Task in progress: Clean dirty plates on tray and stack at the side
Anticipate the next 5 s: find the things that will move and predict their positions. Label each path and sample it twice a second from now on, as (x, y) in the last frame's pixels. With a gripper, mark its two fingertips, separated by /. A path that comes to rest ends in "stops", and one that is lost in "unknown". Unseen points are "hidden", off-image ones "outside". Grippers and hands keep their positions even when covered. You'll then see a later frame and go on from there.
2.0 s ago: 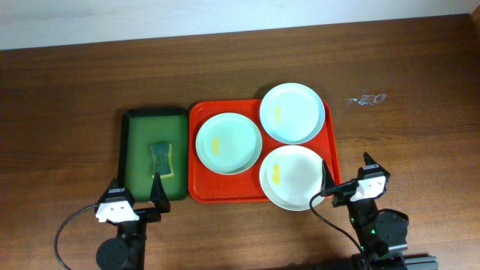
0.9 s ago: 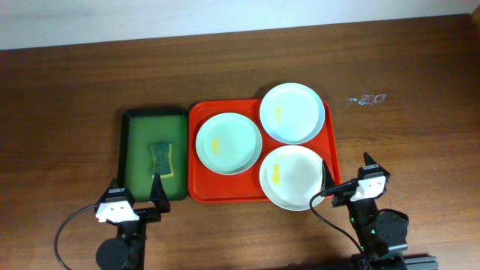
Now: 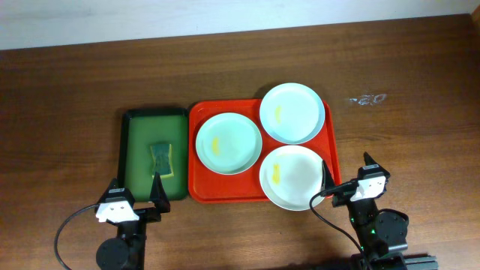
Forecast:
light blue plate: (292, 113) (292, 113) (292, 113) (292, 113) (294, 114) (295, 114) (295, 114) (300, 111) stops
robot's left gripper: (118, 177)/(157, 172) (118, 177)/(157, 172) (118, 177)/(157, 172) (115, 178)/(155, 172) (93, 150)/(144, 145) (150, 157)/(165, 154) (150, 157)/(167, 152) (150, 156)/(167, 152) (149, 156)/(168, 151) (146, 153)/(163, 149) (157, 158)/(167, 156)
robot's right gripper: (328, 161)/(367, 157) (328, 161)/(367, 157) (328, 161)/(367, 157) (331, 160)/(369, 157) (340, 125)/(385, 120) (266, 140)/(284, 140) (262, 135)/(268, 135) (249, 143)/(281, 143) (257, 139)/(269, 140) (264, 142)/(264, 142) (262, 142)/(262, 142)

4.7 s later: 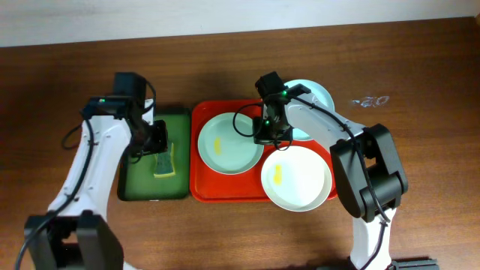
green and yellow sponge: (164, 160) (164, 160) (160, 146) (159, 139) (187, 141) (213, 143) (220, 146) (217, 145) (212, 143) (202, 146) (183, 158)
robot's left gripper: (150, 149)/(163, 146) (157, 160)/(170, 157) (156, 143)/(156, 143) (167, 129)/(167, 129) (210, 130)/(210, 130) (216, 140)/(216, 140) (209, 128)/(209, 128) (211, 132)/(211, 132) (220, 130)/(220, 130) (228, 144)/(228, 144) (153, 167)/(153, 167)

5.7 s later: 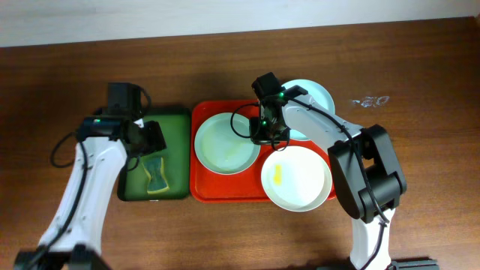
pale green plate: (228, 143) (233, 148) (229, 123) (161, 108) (163, 98) (167, 103) (280, 109) (371, 113) (371, 113) (372, 115) (377, 122)
robot's left gripper: (136, 153)/(159, 145) (118, 150)/(158, 136) stops
robot's right gripper: (257, 142)/(261, 142) (266, 148)/(266, 148) (261, 119)/(261, 119) (192, 93)/(192, 93) (176, 73)/(176, 73) (184, 81)/(185, 81) (323, 87)/(323, 87) (427, 118)/(438, 130) (394, 127)/(404, 135) (396, 140)/(399, 142) (371, 139)/(385, 148)

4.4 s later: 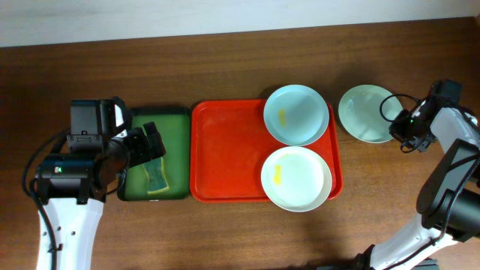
pale green plate: (371, 113) (377, 122) stops
white plate: (296, 178) (296, 178) (296, 178) (277, 174) (256, 167) (239, 160) stops
robot's right gripper: (395, 136)/(398, 139) (389, 132)/(401, 141) (327, 171)/(341, 174) (330, 183)/(330, 183) (270, 158)/(270, 158) (262, 136)/(291, 138) (264, 162)/(290, 160) (258, 162)/(289, 158) (273, 158)/(273, 158) (269, 152)/(282, 152) (269, 157)/(281, 157)

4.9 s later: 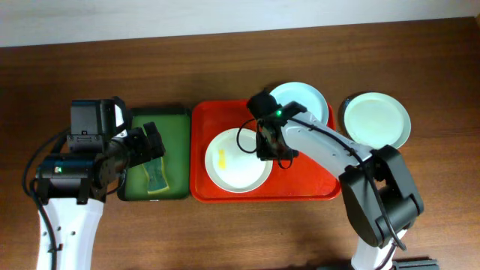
white plate: (239, 160) (241, 159) (242, 158) (242, 158) (242, 158) (242, 158) (242, 158) (242, 158) (242, 158) (232, 158) (229, 158)
green and yellow sponge: (156, 175) (156, 175) (156, 175) (156, 175) (156, 175) (156, 175) (157, 174) (161, 167) (166, 161) (166, 156) (167, 149)
robot's left gripper: (118, 150)/(158, 136) (118, 150)/(158, 136) (120, 138)/(160, 124) (151, 180)/(166, 176) (151, 168)/(169, 163) (153, 178)/(165, 175) (149, 179)/(161, 176) (157, 154)/(157, 154) (166, 163)/(166, 163) (158, 143)/(158, 143) (166, 145)/(166, 145)
robot's right gripper: (269, 154)/(281, 154) (271, 157)/(280, 157) (276, 157)/(276, 157) (276, 157)/(276, 157) (276, 157)/(277, 157) (276, 157)/(277, 157) (276, 158)/(277, 158) (277, 157)/(277, 157) (277, 157)/(277, 157) (259, 158)/(259, 158) (263, 156)/(266, 157)

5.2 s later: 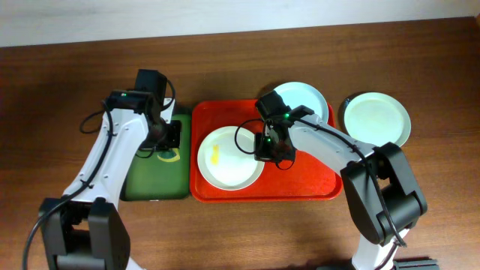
green and yellow sponge: (168, 148) (188, 152) (209, 156) (229, 160) (224, 158) (219, 157) (214, 156) (231, 160) (217, 159) (197, 161) (177, 162)
robot's left gripper: (169, 146)/(169, 146) (207, 149)/(207, 149) (210, 147)/(210, 147) (232, 160)/(232, 160) (219, 157)/(219, 157) (230, 147)/(230, 147) (216, 158)/(216, 158) (234, 161)/(234, 161) (220, 160)/(220, 160) (170, 147)/(170, 147) (162, 159)/(180, 156)

